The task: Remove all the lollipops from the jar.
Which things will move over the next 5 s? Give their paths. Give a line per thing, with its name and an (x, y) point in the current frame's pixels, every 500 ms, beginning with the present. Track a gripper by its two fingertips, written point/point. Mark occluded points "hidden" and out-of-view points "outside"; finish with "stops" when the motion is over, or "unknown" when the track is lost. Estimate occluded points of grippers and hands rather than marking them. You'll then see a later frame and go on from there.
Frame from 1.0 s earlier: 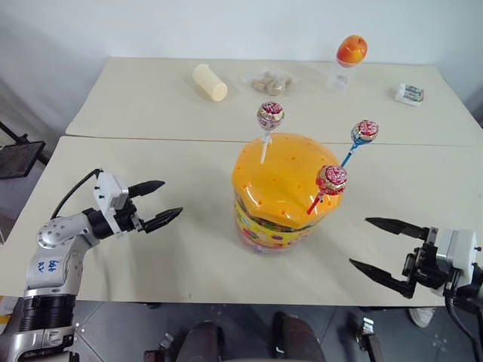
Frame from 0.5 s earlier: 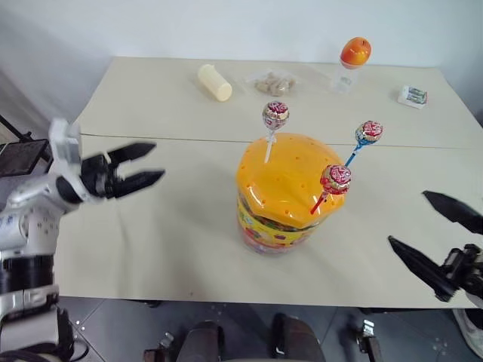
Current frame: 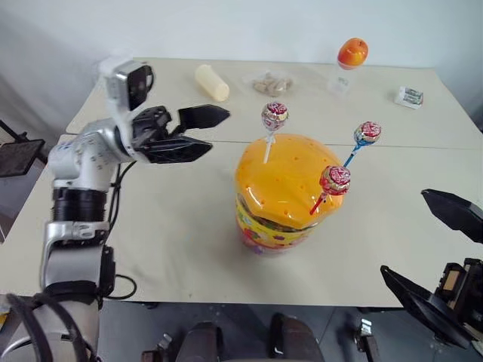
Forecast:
purple lollipop with white stick: (272, 127) (272, 127) (271, 127) (253, 133) (163, 174) (129, 211) (143, 206) (153, 207) (153, 207) hidden hidden
lollipop with blue stick: (363, 140) (363, 140) (363, 140) (364, 142) (363, 140) (359, 140) (361, 140) (352, 138) (357, 143) (389, 172) (418, 217)
left gripper: (230, 114)/(213, 146) (245, 125)/(235, 147) (259, 136)/(257, 149) (250, 148)/(253, 156) (162, 184)/(165, 187) (123, 221)/(125, 224) (118, 187)/(128, 198) (180, 137)/(174, 155) (189, 139)/(183, 160) (196, 158)/(190, 182) (205, 182)/(199, 209)
right gripper: (421, 192)/(381, 267) (427, 194)/(381, 261) (432, 196)/(381, 255) (421, 201)/(373, 261) (350, 224)/(336, 305) (332, 227)/(329, 298) (365, 195)/(352, 247) (366, 114)/(346, 150) (331, 149)/(328, 156) (371, 167)/(364, 174) (410, 196)/(397, 207)

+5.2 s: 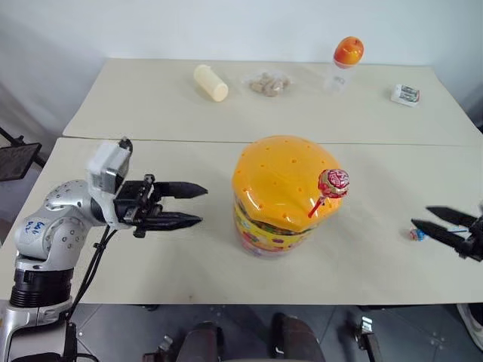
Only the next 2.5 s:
lollipop with red stick: (331, 189) (332, 190) (330, 191) (428, 114) (435, 148) (412, 213)
left gripper: (208, 192)/(202, 219) (208, 167)/(202, 191) (216, 162)/(210, 188) (219, 163)/(212, 193) (212, 170)/(208, 199) (203, 178)/(202, 204)
right gripper: (426, 207)/(411, 220) (341, 189)/(330, 220) (311, 198)/(308, 210) (398, 138)/(395, 143) (424, 158)/(415, 168) (430, 203)/(413, 220)

